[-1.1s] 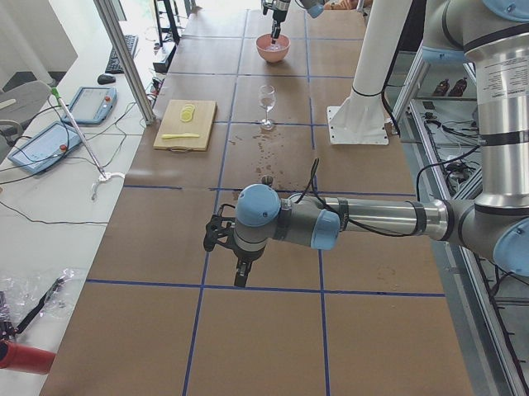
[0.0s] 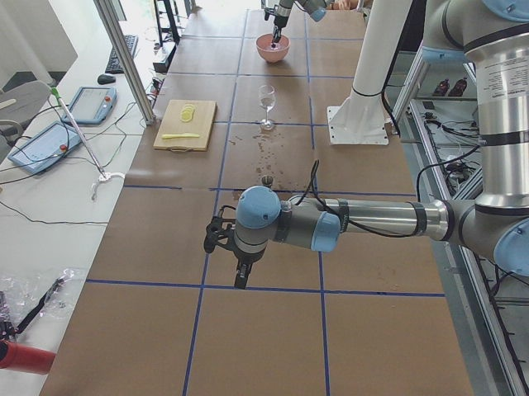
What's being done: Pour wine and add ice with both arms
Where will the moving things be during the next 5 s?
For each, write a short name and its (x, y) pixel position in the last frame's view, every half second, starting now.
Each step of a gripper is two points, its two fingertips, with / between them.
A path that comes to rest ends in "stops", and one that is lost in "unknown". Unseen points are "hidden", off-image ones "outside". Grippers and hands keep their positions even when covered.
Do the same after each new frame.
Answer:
clear ice cube: (274, 47) (269, 47) (264, 47) (263, 58) (267, 78) (269, 85) (269, 90) (268, 96) (267, 102) stops
robot's right gripper: (273, 48)/(272, 46) (270, 42)/(270, 40) (263, 42)/(262, 40) (263, 57)/(264, 55) (265, 77)/(266, 75) (268, 84)/(269, 82) (268, 87)/(269, 82) (267, 87)/(268, 79) (254, 73)/(255, 62) (242, 41)/(240, 31) (248, 14)/(244, 5)

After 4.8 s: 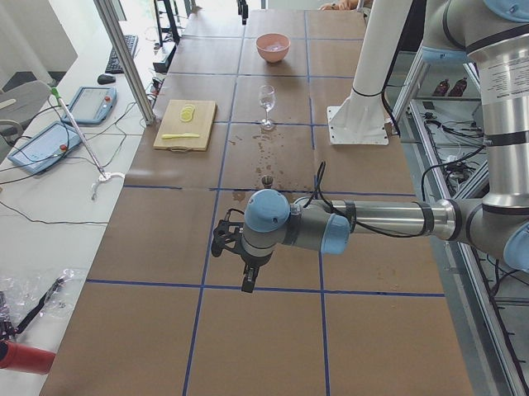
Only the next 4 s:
robot's right gripper: (243, 25)/(240, 16) (258, 6)/outside (272, 3)/outside (275, 3)/outside (275, 3)/outside (271, 6)/outside stops

